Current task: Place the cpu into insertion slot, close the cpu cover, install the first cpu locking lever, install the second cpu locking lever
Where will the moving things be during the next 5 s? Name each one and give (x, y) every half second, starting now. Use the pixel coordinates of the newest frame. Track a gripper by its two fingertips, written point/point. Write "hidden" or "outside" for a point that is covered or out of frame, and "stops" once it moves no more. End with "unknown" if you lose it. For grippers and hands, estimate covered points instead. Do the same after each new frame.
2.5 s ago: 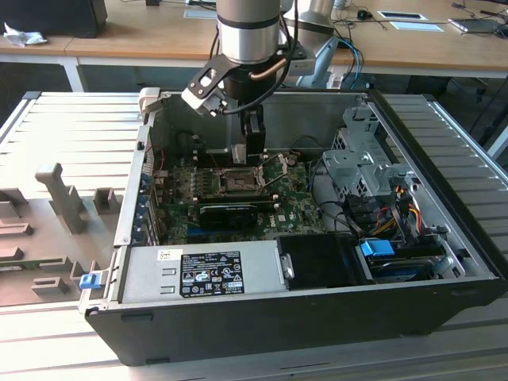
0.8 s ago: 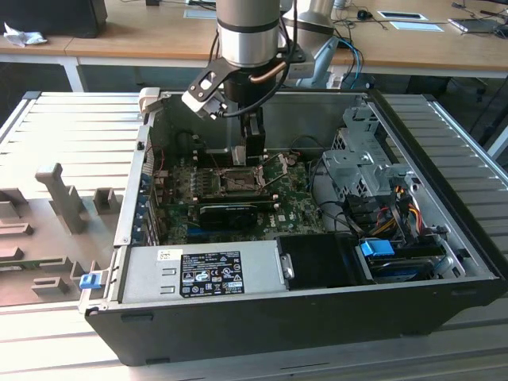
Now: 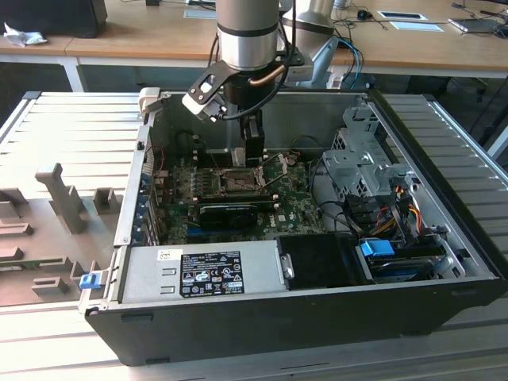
silver CPU chip: (244, 157) (244, 159) (244, 160) (244, 160) (244, 162) (244, 164) stops
gripper: (252, 167)/(249, 150) (251, 170)/(248, 153) (251, 170)/(248, 154) (251, 170)/(248, 153) (250, 171)/(248, 155) (250, 174)/(248, 157) (250, 174)/(248, 158) (250, 175)/(248, 158) stops

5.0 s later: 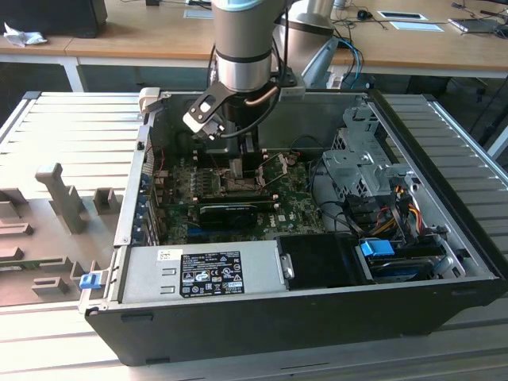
silver CPU chip: (243, 168) (242, 169) (241, 171) (241, 173) (240, 175) (239, 178) stops
gripper: (249, 178)/(246, 162) (248, 179)/(245, 162) (246, 180)/(244, 164) (245, 184)/(243, 168) (244, 186)/(242, 170) stops

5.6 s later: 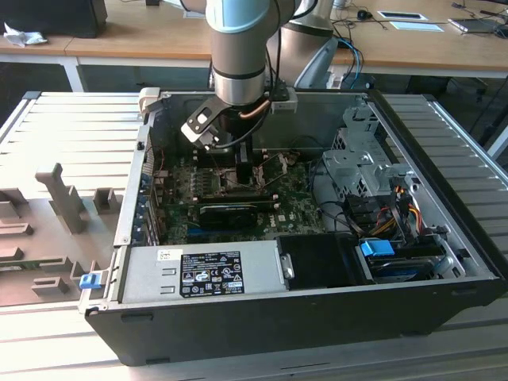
gripper: (244, 185)/(242, 168) (243, 177)/(243, 174) (243, 176)/(243, 174) stops

